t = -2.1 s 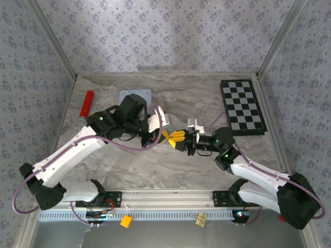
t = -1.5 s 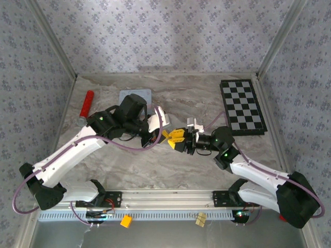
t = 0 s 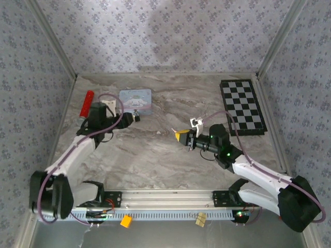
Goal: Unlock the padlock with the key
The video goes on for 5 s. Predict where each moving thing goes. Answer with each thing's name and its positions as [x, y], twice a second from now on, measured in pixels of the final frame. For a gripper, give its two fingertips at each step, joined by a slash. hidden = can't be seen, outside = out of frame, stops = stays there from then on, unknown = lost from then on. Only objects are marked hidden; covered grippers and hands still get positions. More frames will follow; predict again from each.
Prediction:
light blue tin box: [136, 102] [136, 102] [136, 102] [136, 103] [136, 104] [140, 113] [143, 117] stops
small metal padlock: [137, 117] [137, 117] [137, 117] [137, 117] [138, 118] [144, 124] [147, 130] stops
small silver key: [174, 131] [174, 134] [174, 135] [175, 135] [174, 135] [163, 144] [156, 143] [154, 140] [154, 138] stops
robot's left gripper: [124, 117]/[132, 116] [126, 121]/[133, 118] [131, 118]/[138, 115] [137, 115]/[140, 114] [138, 117]/[139, 117] [144, 123]/[145, 122] [148, 129]/[149, 128] stops
robot's right gripper: [176, 134]/[177, 134] [176, 137]/[176, 137] [177, 137]/[177, 137] [177, 137]/[177, 137] [177, 138]/[177, 138] [165, 146]/[165, 146] [156, 145]/[156, 145] [156, 142]/[156, 142] [154, 140]/[154, 140] stops

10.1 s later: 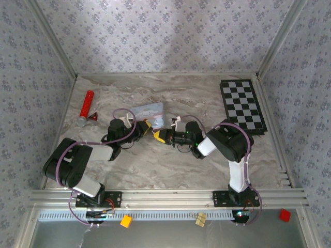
light blue tin box: [148, 117] [149, 116] [151, 117] [152, 117] [153, 117] [156, 118] stops
small metal padlock: [150, 128] [152, 128] [153, 128] [154, 128] [155, 129] [157, 131] [158, 132] [159, 131] [159, 130] stops
small silver key: [154, 133] [154, 133] [156, 134] [157, 134] [157, 135] [158, 137] [160, 138] [161, 137] [161, 136] stops
robot's left gripper: [150, 126]/[151, 125] [152, 126]/[152, 125] [154, 127]/[154, 126] [155, 126]/[155, 125] [156, 128]/[157, 127] [157, 131]/[158, 129] [158, 132]/[159, 131] [159, 132]/[160, 131] [160, 130]/[161, 129] stops
robot's right gripper: [155, 134]/[155, 134] [155, 135]/[155, 135] [158, 135]/[158, 136] [158, 135]/[158, 135] [158, 137]/[158, 137] [158, 139]/[158, 139] [161, 140]/[161, 140] [161, 139]/[161, 140] [162, 137]/[162, 137] stops

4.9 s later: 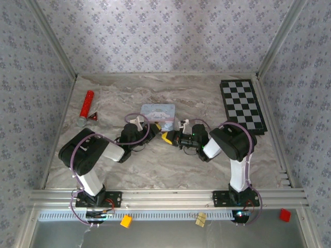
small metal padlock: [159, 128] [159, 127] [159, 127] [158, 127] [157, 124] [157, 123] [157, 122] [158, 121] [161, 119] stops
small silver key: [161, 134] [162, 133] [162, 132] [162, 132] [161, 130] [161, 129] [162, 128] [163, 127] [166, 126] stops
robot's left gripper: [159, 129]/[160, 128] [159, 128]/[160, 127] [159, 128]/[160, 127] [159, 128]/[160, 127] [157, 126]/[158, 124] [158, 124]/[158, 123] [159, 124]/[159, 123] [160, 122]/[161, 121] [163, 122]/[164, 121] stops
robot's right gripper: [163, 135]/[163, 135] [163, 134]/[163, 134] [164, 132]/[164, 133] [164, 132]/[164, 132] [162, 131]/[162, 131] [162, 129]/[162, 129] [163, 128]/[163, 128] [164, 127]/[164, 127] [167, 126]/[167, 126] stops

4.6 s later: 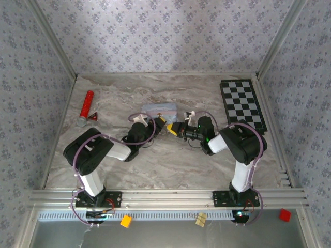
small silver key: [167, 126] [167, 125] [167, 125] [167, 127] [166, 130] [165, 130] [165, 130] [165, 130] [165, 130] [165, 131] [164, 146]
robot's left gripper: [165, 121]/[166, 120] [165, 120]/[165, 119] [166, 120]/[167, 119] [167, 122]/[167, 121] [166, 126]/[167, 125] [165, 126]/[165, 125] [164, 127]/[165, 126] stops

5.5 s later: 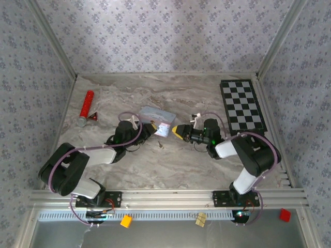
light blue tin box: [157, 121] [152, 118] [150, 115] stops
small metal padlock: [153, 126] [145, 128] [145, 126] [143, 127] [142, 129] [142, 130] [142, 131] [142, 131] hidden hidden hidden
small silver key: [161, 145] [160, 145] [160, 145] hidden hidden hidden [159, 130] [159, 124] [161, 126] stops
robot's left gripper: [154, 128]/[155, 127] [146, 130]/[147, 129] [146, 127]/[147, 126] [145, 131]/[147, 128] [142, 135]/[144, 132] [139, 137]/[143, 134] [154, 138]/[157, 139] [156, 131]/[159, 133] [160, 127]/[161, 129] stops
robot's right gripper: [173, 129]/[174, 131] [161, 143]/[166, 143] [161, 149]/[167, 147] [157, 149]/[164, 146] [161, 147]/[162, 146] [163, 143]/[163, 143] [160, 125]/[160, 125] [162, 123]/[162, 123] [164, 124]/[164, 124] [164, 123]/[164, 123] [171, 124]/[173, 121]

